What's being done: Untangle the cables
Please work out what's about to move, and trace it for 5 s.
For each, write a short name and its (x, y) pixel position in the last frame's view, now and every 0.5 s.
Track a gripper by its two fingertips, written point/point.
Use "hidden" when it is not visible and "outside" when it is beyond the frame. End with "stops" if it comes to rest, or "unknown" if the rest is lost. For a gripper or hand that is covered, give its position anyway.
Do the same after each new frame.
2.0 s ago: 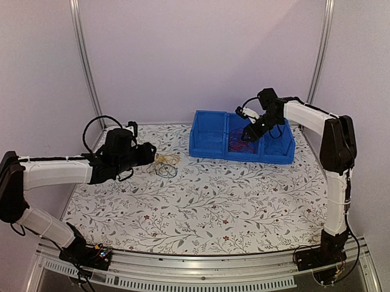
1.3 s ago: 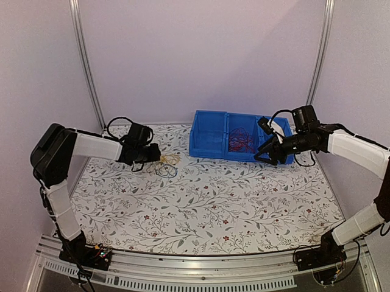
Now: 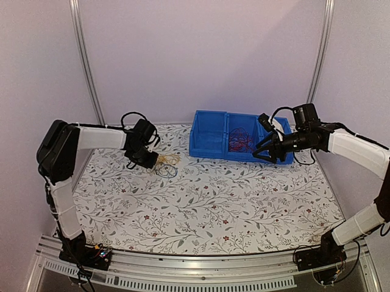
blue cable: (166, 171) (161, 145) (176, 146) (179, 129) (180, 131) (182, 129) (203, 110) (248, 78) (261, 76) (265, 77) (282, 73)
pale yellow cable: (165, 161) (164, 163) (185, 195) (185, 198) (187, 201) (188, 203) (192, 201) (206, 192) (232, 181) (232, 181) (231, 184)
thin yellow cable: (162, 160) (162, 164) (181, 195) (183, 196) (183, 200) (185, 204) (187, 202) (203, 191) (229, 181) (229, 182) (228, 185)
robot's left gripper: (150, 164)/(151, 164) (162, 100)/(162, 100) (171, 80)/(171, 80) (177, 55)/(177, 55) (176, 51)/(176, 51) (175, 49)/(175, 49) (157, 92)/(168, 94) (173, 124)/(185, 127) (206, 161)/(216, 168) (233, 159)/(239, 166) (232, 176)/(232, 176)
robot's right gripper: (254, 154)/(257, 147) (252, 119)/(255, 110) (227, 117)/(227, 105) (191, 150)/(189, 137) (186, 141)/(183, 131) (181, 133)/(181, 132) (220, 66)/(220, 66) (263, 38)/(263, 38) (269, 39)/(269, 39) (275, 38)/(275, 38) (288, 26)/(288, 26)

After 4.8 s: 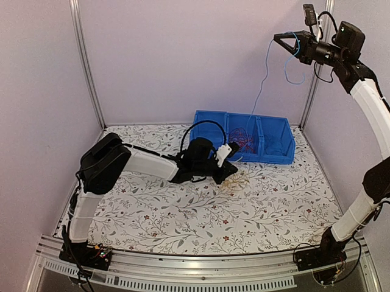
blue cable: (266, 76) (313, 67) (300, 82) (294, 107) (291, 111) (293, 101) (287, 114) (277, 138) (274, 146) stops
pale yellow cable: (233, 181) (227, 189) (227, 189) (227, 189) (227, 189) (227, 189) (226, 190) (226, 190) (225, 189) (219, 177) (222, 149)
thin yellow cable: (229, 182) (224, 190) (223, 190) (223, 190) (223, 190) (223, 190) (223, 191) (223, 192) (221, 190) (218, 183) (218, 158)
robot's left gripper: (236, 170)/(237, 171) (221, 187)/(221, 187) (223, 181)/(224, 181) (224, 181)/(224, 181) (224, 181)/(224, 181) (224, 181)/(224, 182) (223, 183)/(223, 183) (221, 186)/(221, 186) (222, 180)/(222, 180) (226, 163)/(226, 163) (234, 100)/(234, 100)
robot's right gripper: (275, 38)/(275, 38) (308, 19)/(308, 19) (307, 53)/(307, 53) (297, 82)/(297, 82) (291, 95)/(291, 95) (297, 68)/(297, 68) (290, 85)/(290, 85) (283, 111)/(283, 111) (281, 127)/(285, 127) (280, 130)/(286, 127) (249, 145)/(249, 134)

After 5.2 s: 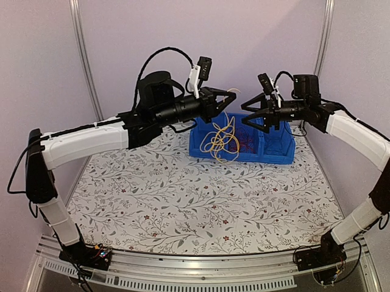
pale yellow cable: (223, 135) (227, 140) (220, 116) (223, 117) (225, 119) (226, 123) (222, 125) (214, 120) (221, 117) (224, 127) (232, 142)
thin yellow cable: (218, 145) (221, 153) (199, 158) (211, 158) (221, 156) (220, 166) (219, 177) (218, 173) (223, 160) (215, 172) (226, 186)
robot's left gripper: (235, 97)/(235, 97) (237, 95)/(237, 95) (228, 32)/(228, 32) (219, 16)/(219, 16) (228, 34)/(228, 34) (229, 33)/(229, 33) (232, 34)/(232, 34) (231, 33)/(231, 33) (225, 22)/(225, 22) (234, 49)/(234, 49) (237, 60)/(237, 60)
robot's right gripper: (242, 121)/(242, 108) (227, 131)/(227, 131) (233, 157)/(234, 155) (240, 158)/(240, 150) (231, 143)/(227, 129) (231, 147)/(229, 135) (227, 166)/(219, 153) (208, 159)/(208, 159) (220, 169)/(220, 164) (229, 143)/(230, 134) (225, 146)/(226, 135)

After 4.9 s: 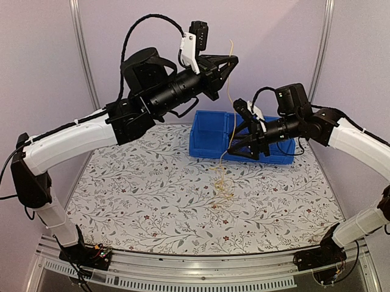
pale yellow cable: (230, 142) (232, 140) (230, 132) (229, 135) (250, 110) (261, 97) (283, 96) (307, 97) (330, 98) (305, 88) (282, 92)
thin yellow cable: (222, 190) (232, 178) (231, 172) (221, 173) (211, 167) (178, 173) (165, 179) (156, 185) (148, 192) stops
robot's left gripper: (236, 59)/(237, 59) (228, 72)/(239, 77) (198, 161)/(210, 168) (222, 150)/(226, 150) (189, 173)/(189, 173) (161, 184)/(161, 184) (141, 193)/(141, 193) (135, 196)/(135, 196) (133, 197)/(134, 196) (138, 190)/(149, 187) (132, 181)/(144, 178)
robot's right gripper: (229, 151)/(230, 137) (223, 137)/(223, 136) (226, 121)/(226, 121) (225, 121)/(225, 121) (262, 50)/(262, 50) (306, 30)/(306, 30) (331, 17)/(331, 17) (344, 14)/(344, 14) (338, 34)/(338, 34) (299, 31)/(299, 31) (280, 10)/(280, 10)

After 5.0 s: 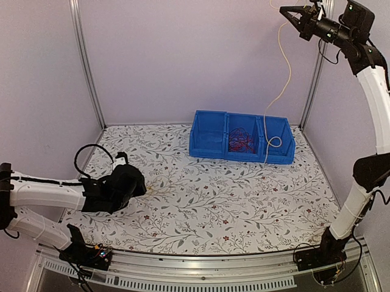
pale yellow cable: (282, 92) (244, 112) (223, 150) (214, 170) (214, 172) (214, 172) (214, 167) (219, 141) (215, 145) (214, 150) (216, 156)
robot's left gripper: (132, 181)/(144, 178) (148, 169)/(161, 170) (164, 160)/(179, 164) (191, 167)/(203, 168) (201, 174)/(211, 173) (211, 174)/(216, 174) (210, 165)/(210, 165) (207, 84)/(207, 84) (199, 115)/(205, 116) (202, 104)/(214, 111) (199, 143)/(209, 151)
robot's right gripper: (280, 10)/(280, 10) (242, 45)/(242, 45) (224, 138)/(224, 136) (230, 158)/(233, 150) (266, 160)/(271, 154) (269, 154)/(275, 148) stops

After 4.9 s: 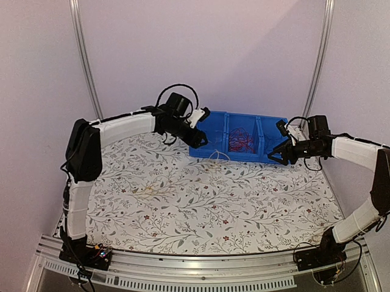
pale yellow cable: (216, 156) (217, 156) (217, 156) (218, 154) (213, 117) (212, 135) (211, 138) stops
thin yellow cable: (149, 190) (149, 190) (149, 190) (149, 190) (149, 190) (149, 190) (149, 190) (149, 190) (148, 190) (149, 188) (175, 170)
robot's left gripper: (197, 136)/(207, 143) (206, 168)/(215, 173) (211, 174)/(214, 175) (213, 149)/(213, 149) (209, 93)/(209, 93) (205, 121)/(210, 123) (180, 118)/(191, 121) (140, 181)/(152, 181) (130, 190)/(138, 187) (137, 185)/(137, 185) (166, 157)/(166, 157)
robot's right gripper: (269, 156)/(274, 150) (269, 156)/(274, 150) (269, 156)/(274, 150) (268, 158)/(274, 152) (268, 158)/(273, 152) (268, 159)/(274, 153) (268, 159)/(273, 153) (261, 163)/(265, 156) (260, 165)/(263, 157) (258, 163)/(262, 156) (223, 148)/(223, 140)

